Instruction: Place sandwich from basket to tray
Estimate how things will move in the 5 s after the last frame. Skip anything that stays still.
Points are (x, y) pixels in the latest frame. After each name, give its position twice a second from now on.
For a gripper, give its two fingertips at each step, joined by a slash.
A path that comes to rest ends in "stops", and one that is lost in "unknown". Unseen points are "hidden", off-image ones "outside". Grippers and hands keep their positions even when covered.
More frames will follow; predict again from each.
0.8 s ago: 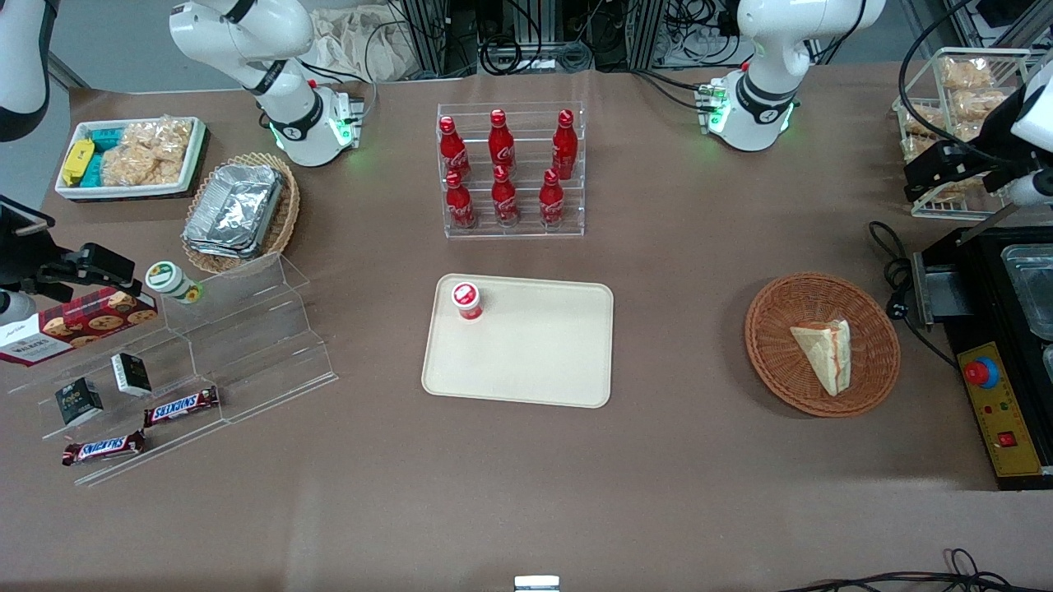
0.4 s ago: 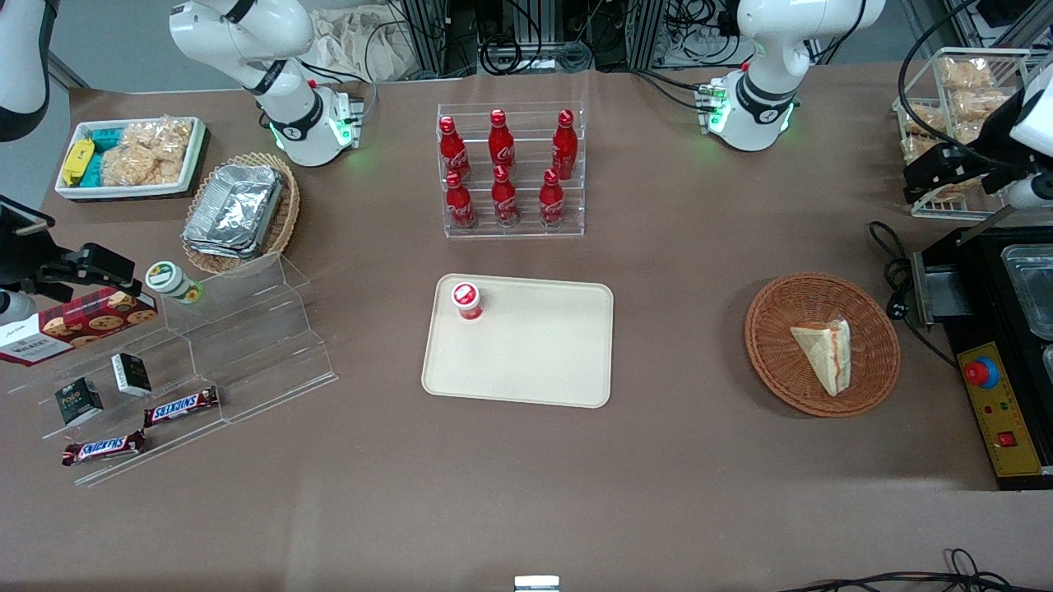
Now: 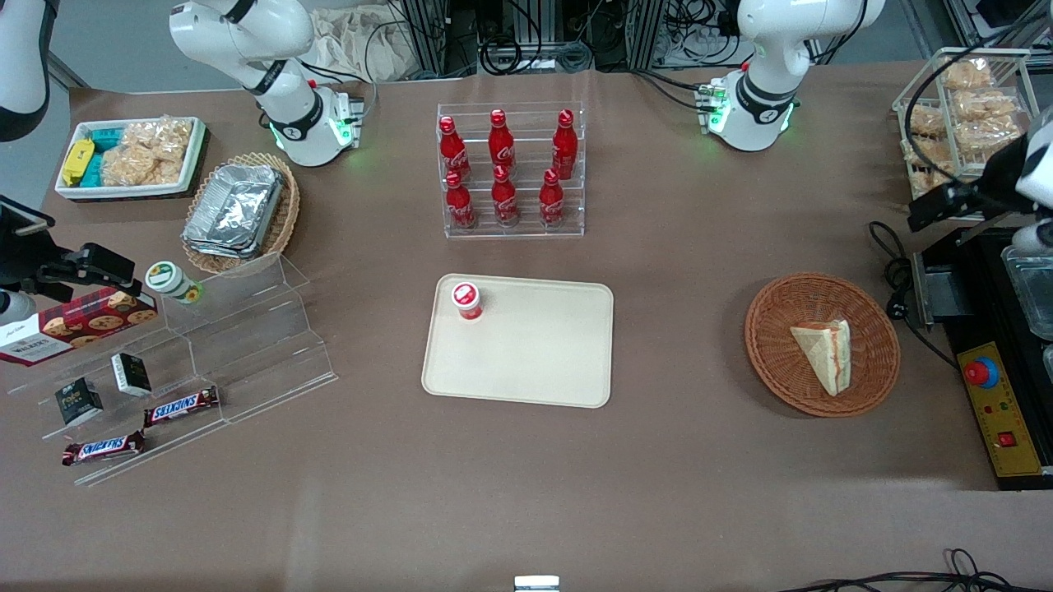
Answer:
wrapped triangular sandwich: (826, 352) (826, 352) (826, 352) (825, 353) (858, 328) (871, 291) (758, 249) (625, 283) (592, 329) (580, 345) (576, 349)
gripper: (913, 238)/(978, 226) (850, 329)/(898, 311) (814, 360)/(854, 342) (820, 363)/(844, 352) (861, 353)/(870, 349) (891, 291)/(902, 288) (748, 236)/(758, 233) (622, 278)/(630, 274) (586, 338)/(593, 334) (580, 348)/(587, 344) (569, 361)/(593, 346)

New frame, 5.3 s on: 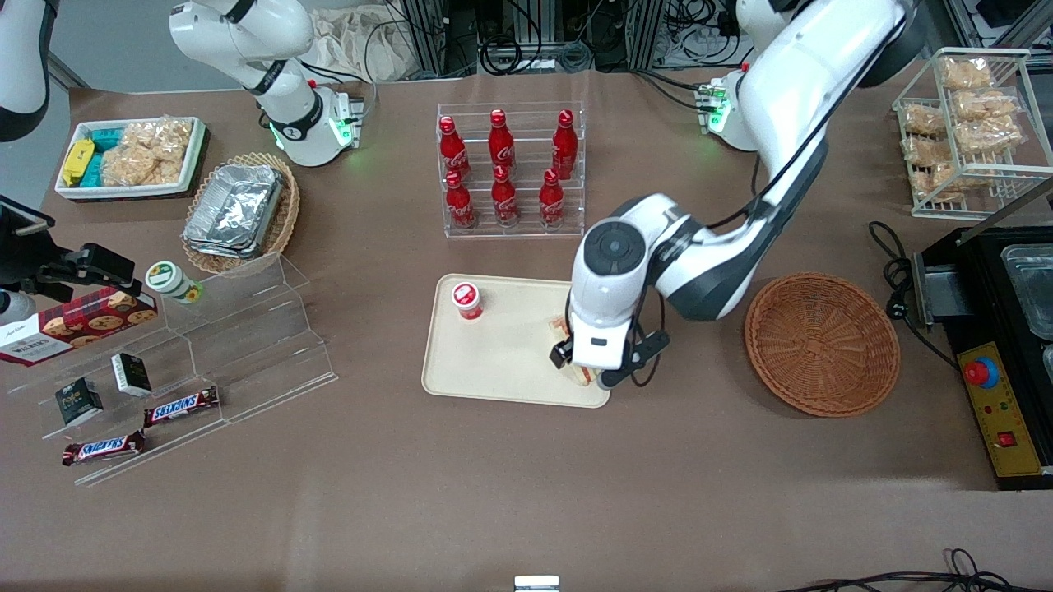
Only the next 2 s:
gripper: (575, 369)/(613, 340) (662, 361)/(701, 321) (769, 323)/(820, 290) (858, 286)/(918, 265) (897, 246)/(959, 233)

